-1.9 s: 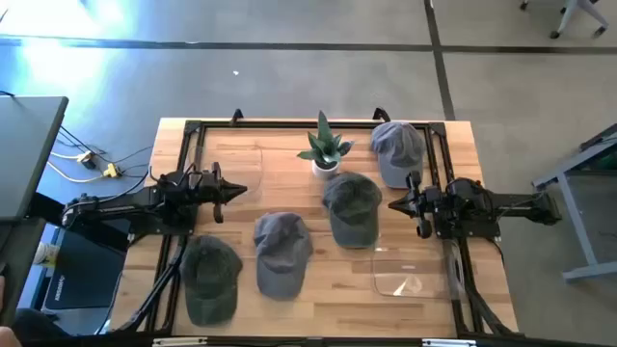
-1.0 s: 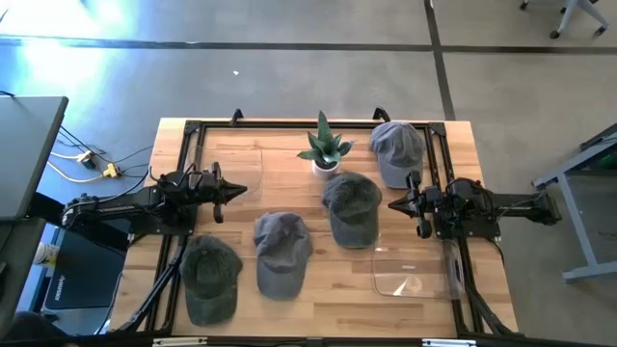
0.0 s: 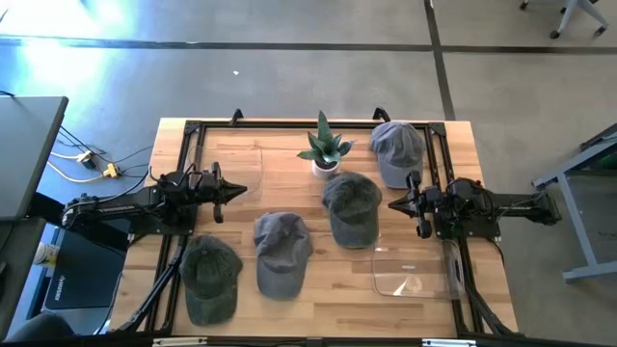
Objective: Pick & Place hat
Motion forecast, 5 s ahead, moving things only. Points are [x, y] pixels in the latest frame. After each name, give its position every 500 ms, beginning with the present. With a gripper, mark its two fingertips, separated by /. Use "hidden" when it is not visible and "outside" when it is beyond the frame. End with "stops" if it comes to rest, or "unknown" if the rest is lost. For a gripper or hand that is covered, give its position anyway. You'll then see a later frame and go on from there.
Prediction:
dark green baseball cap: [352, 208] [352, 208] [352, 208] [352, 208] [352, 212] [350, 214] [345, 211] [343, 210] [344, 210] [342, 206] [340, 205]
robot's left gripper: [247, 190]/[247, 190] [247, 190]/[247, 190] [247, 190]/[247, 190] [247, 190]/[247, 190] [247, 190]/[247, 190] [247, 190]/[247, 190] [247, 190]/[247, 190] [247, 190]/[247, 190] [246, 190]/[246, 190] [255, 178]/[255, 178] [295, 191]/[295, 191]
robot's right gripper: [389, 206]/[389, 205] [402, 184]/[401, 183] [381, 178]/[383, 174] [367, 185]/[369, 169] [362, 193]/[362, 180] [362, 201]/[362, 200] [360, 198]/[360, 198] [353, 202]/[353, 202] [349, 204]/[349, 204] stops

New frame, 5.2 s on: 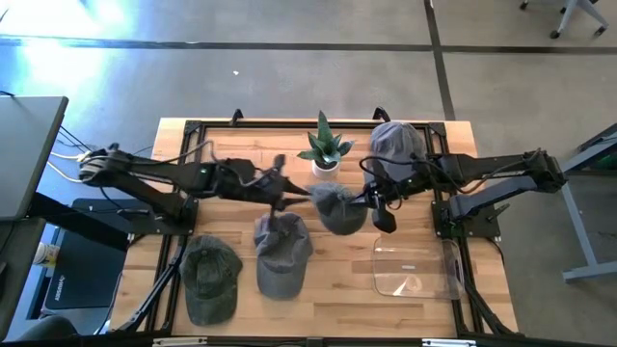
dark green baseball cap: [338, 206] [346, 213] [348, 225] [336, 236] [339, 236] [338, 238] [347, 244] [362, 252] [367, 254] [374, 257] [381, 260]
robot's left gripper: [314, 196]/[314, 201] [339, 180]/[341, 199] [338, 215]/[338, 216] [330, 230]/[330, 230] [330, 230]/[330, 230] [330, 229]/[330, 229] [329, 232]/[329, 232] [338, 233]/[335, 239] [353, 238]/[343, 248] [336, 246]/[335, 247] [350, 241]/[339, 250]
robot's right gripper: [348, 204]/[348, 204] [350, 203]/[350, 202] [358, 211]/[357, 211] [383, 218]/[378, 202] [386, 234]/[382, 215] [374, 234]/[364, 212] [387, 260]/[383, 258] [395, 253]/[394, 252] [392, 248]/[392, 248] [402, 247]/[402, 247] [404, 230]/[403, 229]

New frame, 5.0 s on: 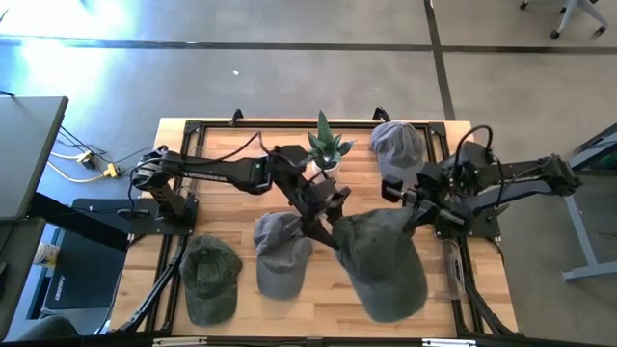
dark green baseball cap: [381, 260] [377, 253] [375, 246] [373, 237] [372, 232] [371, 232] [370, 232] [367, 235] [363, 238] stops
robot's left gripper: [350, 241]/[339, 250] [345, 257]/[332, 265] [338, 256]/[331, 260] [355, 217]/[340, 227] [358, 211]/[339, 222] [374, 208]/[360, 218] [364, 215]/[346, 224] [353, 225]/[351, 226] [361, 230]/[360, 231] stops
robot's right gripper: [404, 230]/[403, 229] [407, 219]/[407, 219] [410, 219]/[410, 218] [406, 220]/[405, 220] [404, 222]/[404, 222] [401, 224]/[400, 224] [406, 225]/[405, 225] [401, 227]/[391, 223] [401, 206]/[383, 194] [396, 232]/[380, 222] [392, 239]/[374, 228]

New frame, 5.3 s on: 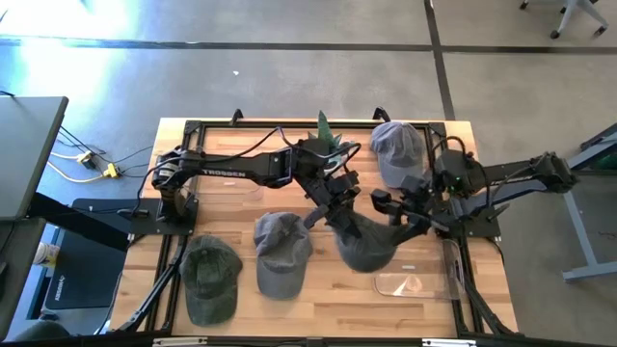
dark green baseball cap: [367, 241] [362, 247] [355, 241] [355, 237] [358, 241] [379, 244] [394, 239] [398, 232] [404, 219] [411, 199] [418, 179]
robot's left gripper: [361, 236]/[361, 236] [359, 237]/[358, 237] [361, 234]/[360, 234] [365, 227]/[365, 227] [365, 224]/[362, 227] [359, 209]/[355, 214] [369, 223]/[366, 229] [374, 221]/[375, 229] [364, 222]/[366, 229] [361, 225]/[364, 230] [375, 209]/[376, 211]
robot's right gripper: [396, 246]/[389, 243] [399, 246]/[396, 245] [385, 234]/[368, 224] [370, 237]/[360, 226] [369, 238]/[368, 238] [389, 242]/[389, 242] [410, 252]/[410, 252] [408, 239]/[408, 239] [412, 195]/[412, 195] [423, 173]/[423, 173] [429, 168]/[429, 168]

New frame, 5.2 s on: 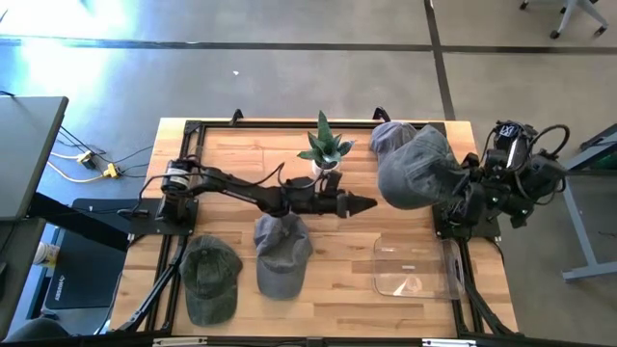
dark green baseball cap: [420, 171] [420, 173] [417, 174] [420, 178] [421, 200] [421, 206] [420, 214] [415, 192] [415, 185] [427, 211] [420, 238]
robot's left gripper: [376, 202]/[378, 204] [379, 188]/[381, 190] [394, 193]/[396, 196] [395, 202]/[395, 203] [390, 217]/[390, 217] [388, 222]/[388, 222] [381, 226]/[381, 226] [380, 206]/[380, 206] [382, 201]/[382, 201] [374, 216]/[373, 224] [360, 224]/[359, 234]
robot's right gripper: [430, 167]/[430, 167] [430, 168]/[430, 168] [430, 169]/[430, 169] [437, 184]/[435, 177] [480, 210]/[462, 200] [488, 215]/[476, 212] [487, 222]/[469, 215] [460, 221]/[448, 207] [444, 201]/[442, 198] [448, 210]/[447, 210] [440, 235]/[440, 235]

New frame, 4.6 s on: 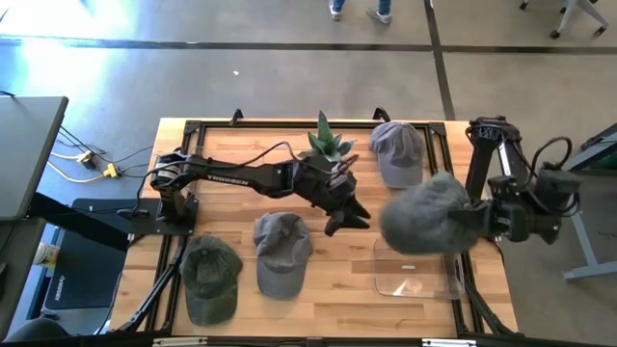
dark green baseball cap: [430, 217] [417, 243] [412, 268] [412, 251] [415, 235] [418, 244] [420, 254] [424, 260] [429, 258] [415, 261] [407, 263]
robot's left gripper: [369, 219]/[368, 228] [359, 227]/[358, 236] [350, 257]/[347, 263] [348, 266]/[345, 271] [349, 265]/[346, 271] [348, 266]/[345, 272] [330, 254]/[328, 261] [331, 251]/[328, 258] [338, 244]/[336, 252] [343, 240]/[342, 249] [342, 242]/[341, 250]
robot's right gripper: [449, 216]/[449, 216] [436, 239]/[436, 239] [418, 267]/[418, 267] [431, 239]/[431, 239] [431, 221]/[431, 221] [394, 266]/[394, 266] [411, 269]/[411, 269] [427, 259]/[427, 258] [424, 253]/[424, 253] [402, 255]/[402, 255] [402, 260]/[402, 260]

